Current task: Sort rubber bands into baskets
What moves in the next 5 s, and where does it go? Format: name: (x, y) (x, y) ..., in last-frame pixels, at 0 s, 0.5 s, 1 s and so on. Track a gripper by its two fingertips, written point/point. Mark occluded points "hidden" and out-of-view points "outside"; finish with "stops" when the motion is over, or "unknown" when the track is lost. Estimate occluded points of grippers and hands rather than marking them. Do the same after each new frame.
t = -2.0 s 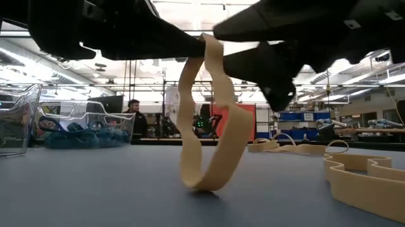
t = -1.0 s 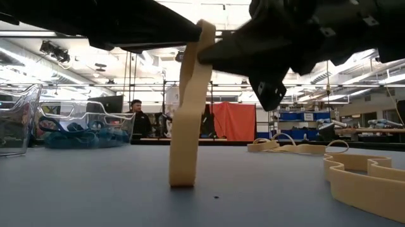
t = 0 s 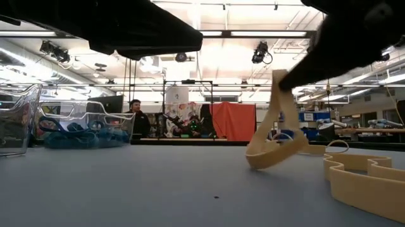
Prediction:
tan rubber band: (277, 124) (318, 82) (357, 50) (388, 58) hidden hidden hidden hidden hidden hidden hidden
tan rubber band: (368, 184) (368, 184) (368, 184) (368, 184) (368, 184) (368, 184) (368, 184) (368, 184) (368, 184) (362, 180) (341, 166)
robot's left gripper: (200, 45)/(201, 40) (203, 66)/(205, 62) (193, 42)/(194, 37) (203, 53)/(204, 48) (200, 66)/(200, 63) (205, 84)/(207, 82) (215, 77)/(216, 72) (244, 95)/(247, 90) (303, 128)/(327, 125) (308, 153)/(337, 154) (309, 172)/(326, 177)
robot's right gripper: (279, 88)/(279, 88) (303, 50)/(303, 50) (345, 4)/(344, 5) outside outside outside outside outside outside outside outside

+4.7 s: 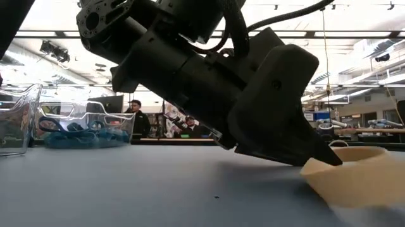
tan rubber band: (358, 177) (329, 160) (300, 143) (271, 126) (223, 105) (203, 94) (251, 82) (315, 69) (378, 56) hidden hidden
robot's left gripper: (305, 170)/(334, 176) (328, 176)/(330, 177) (290, 142)/(291, 142) (266, 91)/(266, 91) (239, 58)/(239, 58) (213, 52)/(213, 52) (212, 52)/(213, 51) (192, 57)/(192, 52) (188, 63)/(189, 59) stops
robot's right gripper: outside outside outside outside (308, 17)/(300, 39) (211, 67)/(213, 80) (203, 71)/(203, 72) (249, 52)/(249, 53) (341, 6)/(340, 7) outside outside

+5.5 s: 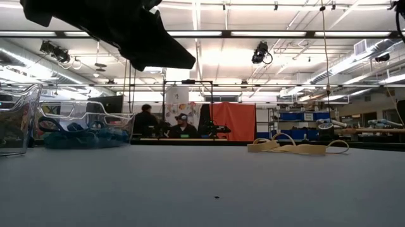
tan rubber band: (309, 144) (309, 144) (309, 144) (309, 144) (309, 144) (309, 144) (316, 135) (334, 100) (377, 55) hidden hidden
robot's left gripper: (192, 65)/(194, 62) (199, 66)/(201, 63) (207, 69)/(209, 66) (204, 75)/(206, 72) (193, 91)/(195, 88) (184, 97)/(187, 94) (183, 97)/(185, 95) (187, 93)/(189, 92) (195, 88)/(196, 86) (196, 87)/(198, 84) (206, 98)/(209, 95)
robot's right gripper: outside outside (383, 30)/(380, 45) (300, 81)/(303, 84) (276, 121)/(280, 122) (285, 142)/(289, 141) (291, 128)/(291, 128) (319, 80)/(319, 80) (379, 14)/(379, 14) outside outside

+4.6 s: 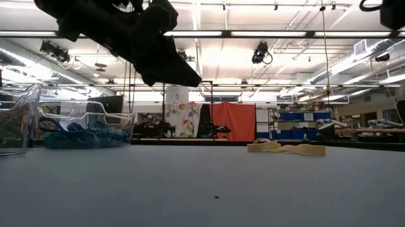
tan rubber band: (278, 146) (278, 146) (278, 146) (278, 146) (277, 146) (276, 147) (268, 144) (236, 117) (223, 106) (235, 98) (253, 102)
robot's left gripper: (198, 85)/(200, 82) (211, 101)/(215, 99) (244, 101)/(249, 100) (257, 121)/(264, 121) (254, 131)/(261, 132) (256, 149)/(262, 150) (251, 143)/(251, 143) (231, 97)/(231, 97) (192, 70)/(192, 70) (234, 54)/(234, 54) (242, 63)/(242, 62)
robot's right gripper: outside outside outside outside outside outside outside (352, 35)/(347, 41) (316, 42)/(313, 46) (280, 61)/(277, 63) (258, 70)/(250, 76)

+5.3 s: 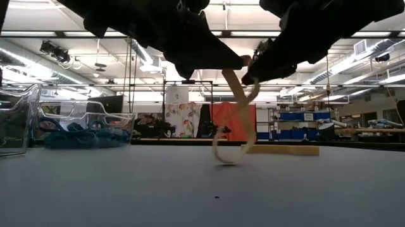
tan rubber band: (237, 110) (305, 71) (374, 32) hidden hidden hidden hidden hidden hidden hidden hidden
tan rubber band: (280, 150) (280, 150) (280, 150) (280, 150) (280, 150) (280, 150) (275, 148) (271, 146) (268, 130) (275, 127) (274, 119)
robot's left gripper: (242, 64)/(242, 63) (239, 59)/(239, 59) (223, 85)/(228, 79) (232, 118)/(239, 118) (244, 117)/(251, 117) (242, 132)/(247, 132) (247, 145)/(252, 147) (247, 150)/(247, 150) (258, 118)/(258, 118) (267, 111)/(267, 111) (268, 91)/(268, 91)
robot's right gripper: (251, 75)/(244, 84) (243, 73)/(242, 74) (372, 22)/(371, 23) outside outside outside outside outside (354, 26)/(341, 38) (297, 74)/(285, 78) (283, 106)/(274, 105)

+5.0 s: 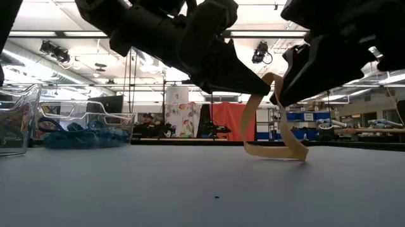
tan rubber band: (274, 119) (278, 122) (342, 71) hidden hidden hidden hidden hidden hidden hidden hidden
robot's left gripper: (268, 91)/(268, 91) (263, 87)/(263, 87) (244, 63)/(249, 56) (244, 33)/(248, 26) (242, 34)/(245, 27) (239, 39)/(243, 33) (218, 0)/outside (173, 24)/(174, 17) (142, 34)/(141, 29) (144, 46)/(144, 42) (149, 52)/(149, 49)
robot's right gripper: (283, 106)/(274, 105) (286, 108)/(286, 108) (341, 47)/(341, 47) outside outside outside outside outside outside (311, 4)/(311, 4) (305, 31)/(305, 31)

